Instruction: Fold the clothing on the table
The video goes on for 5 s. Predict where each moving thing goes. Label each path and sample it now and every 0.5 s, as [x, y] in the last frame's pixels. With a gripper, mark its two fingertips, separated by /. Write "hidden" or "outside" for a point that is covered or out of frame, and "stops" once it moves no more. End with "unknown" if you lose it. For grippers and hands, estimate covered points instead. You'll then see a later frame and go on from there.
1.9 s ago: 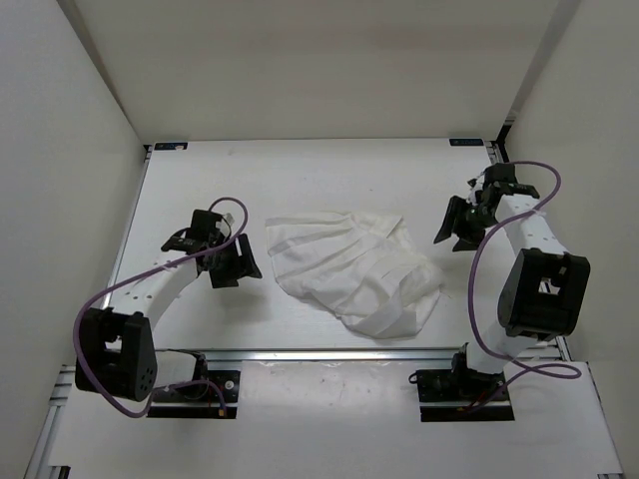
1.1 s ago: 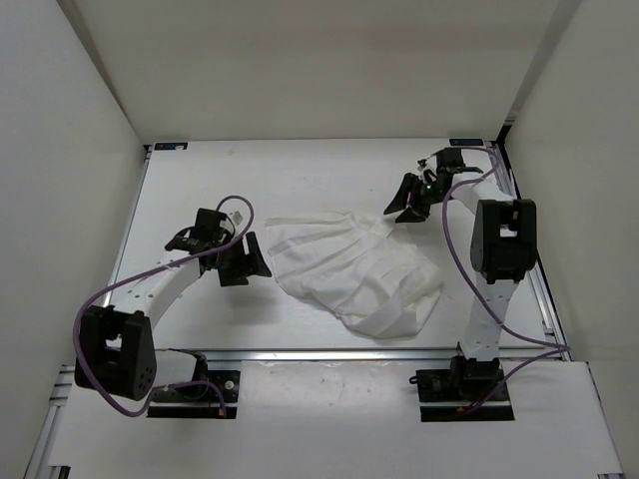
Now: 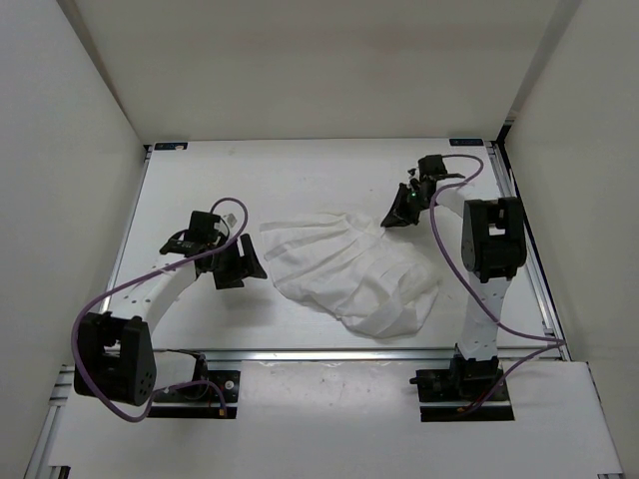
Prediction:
white pleated skirt: [354, 271] [359, 201] [350, 205] [340, 210] [337, 212] [337, 212] [336, 211] [328, 219] [307, 240] [303, 241] [334, 234]
robot's left gripper: [244, 284]/[265, 276] [249, 286]/[270, 278] [254, 291]/[275, 284] [268, 279]/[286, 274] [293, 243]/[310, 236] [296, 241]/[311, 235] [305, 237]/[305, 237] [276, 216]/[276, 216] [259, 257]/[259, 257] [254, 261]/[254, 261] [268, 270]/[268, 270]
robot's right gripper: [382, 224]/[383, 225] [372, 114]/[372, 114] [337, 215]/[339, 214] [395, 210]/[401, 211] [389, 227]/[395, 230] [386, 232]/[391, 235] [395, 235]/[400, 238] [403, 233]/[410, 238] [371, 246]/[376, 250] [351, 270]/[355, 272] [392, 264]/[392, 264]

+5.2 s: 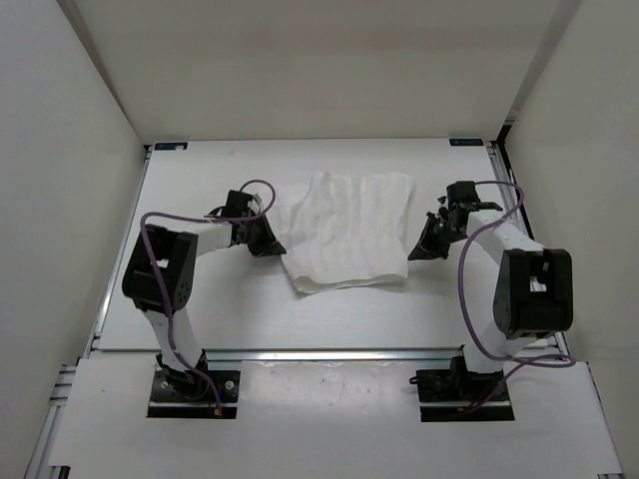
white pleated skirt: [347, 231] [356, 229] [357, 229] [357, 229] [341, 238] [336, 241] [335, 220] [334, 194] [336, 217] [328, 250] [329, 244]
robot's left gripper: [284, 251]/[284, 251] [271, 247]/[284, 237] [288, 276]/[300, 267] [298, 265]/[298, 265] [280, 276]/[280, 276] [279, 291]/[279, 291] [278, 293]/[278, 293] [276, 235]/[276, 235] [272, 230]/[272, 230] [254, 212]/[254, 212] [277, 188]/[277, 188]
robot's right gripper: [409, 258]/[409, 258] [411, 279]/[411, 279] [410, 270]/[410, 270] [411, 270]/[411, 270] [417, 269]/[421, 271] [398, 296]/[403, 299] [390, 290]/[393, 294] [400, 219]/[400, 219] [405, 226]/[405, 226] [424, 200]/[424, 200] [401, 188]/[401, 188]

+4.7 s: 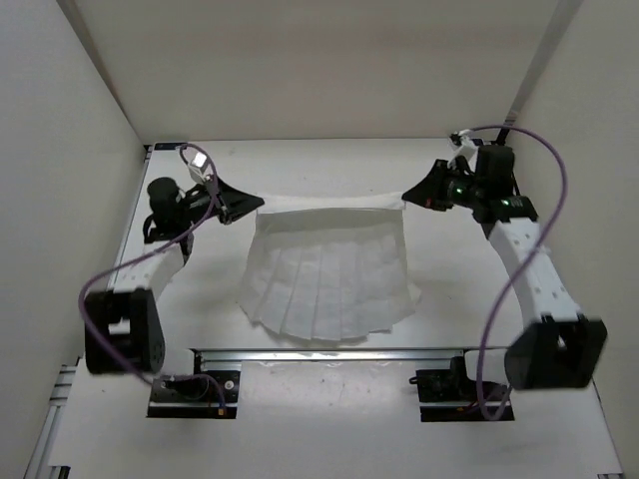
white pleated skirt: [329, 269] [330, 232] [330, 243] [318, 253] [288, 238] [288, 239] [294, 246] [299, 249] stops
robot's left gripper: [262, 200]/[262, 200] [282, 184]/[282, 184] [267, 222]/[267, 222] [261, 229]/[261, 229] [238, 196]/[238, 196] [240, 214]/[240, 214] [241, 236]/[241, 236] [243, 246]/[243, 246] [245, 245]/[245, 245] [245, 248]/[245, 248] [245, 241]/[245, 241]
robot's right gripper: [406, 195]/[406, 195] [402, 177]/[402, 177] [386, 242]/[386, 242] [366, 284]/[366, 284] [371, 310]/[371, 310] [354, 262]/[359, 262] [330, 257]/[340, 260] [337, 267]/[345, 270] [347, 276]/[354, 279] [348, 268]/[348, 268] [359, 231]/[359, 231]

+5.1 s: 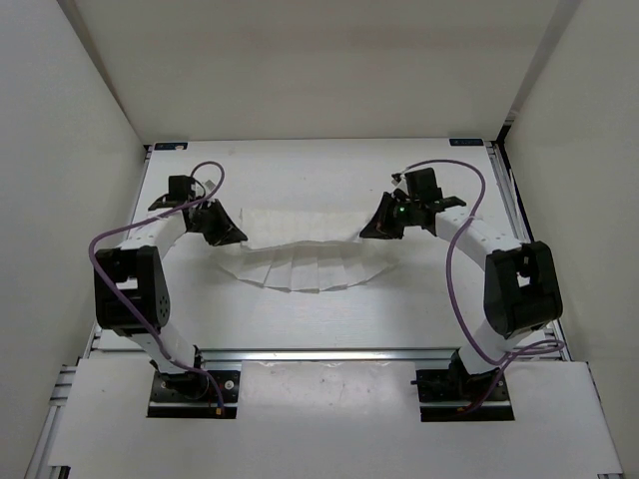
white pleated skirt: [304, 249] [306, 264] [309, 279] [309, 279] [309, 279] [311, 280] [327, 276] [354, 263] [340, 262] [327, 260] [317, 259]
robot's left gripper: [245, 238]/[245, 238] [244, 266]/[244, 266] [228, 295]/[243, 287] [217, 261]/[228, 255] [213, 281]/[224, 273] [219, 281]/[230, 272] [262, 273]/[273, 267] [280, 272]/[290, 266] [299, 265]/[299, 265] [294, 267]/[294, 267] [289, 266]/[289, 266]
robot's right gripper: [362, 235]/[362, 235] [366, 260]/[366, 260] [377, 289]/[381, 290] [375, 255]/[390, 259] [392, 253]/[407, 259] [362, 262]/[367, 265] [395, 257]/[395, 257] [396, 233]/[396, 233] [339, 219]/[339, 219] [301, 247]/[301, 247] [292, 236]/[297, 239]

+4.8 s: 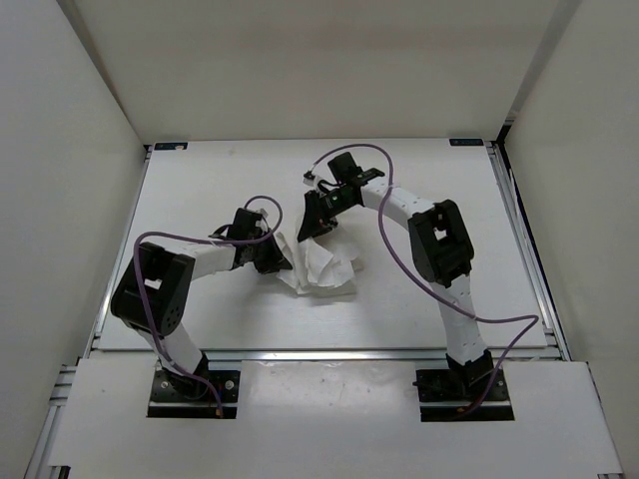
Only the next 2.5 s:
robot's left gripper: [291, 267]/[291, 267] [270, 266]/[287, 255] [256, 215]/[268, 204] [312, 268]/[312, 268] [276, 261]/[276, 261] [238, 239]/[255, 232]
robot's right gripper: [298, 240]/[300, 240] [303, 228]/[308, 231] [319, 230]/[319, 230] [325, 242]/[325, 242] [335, 221]/[335, 221] [374, 214]/[389, 218]

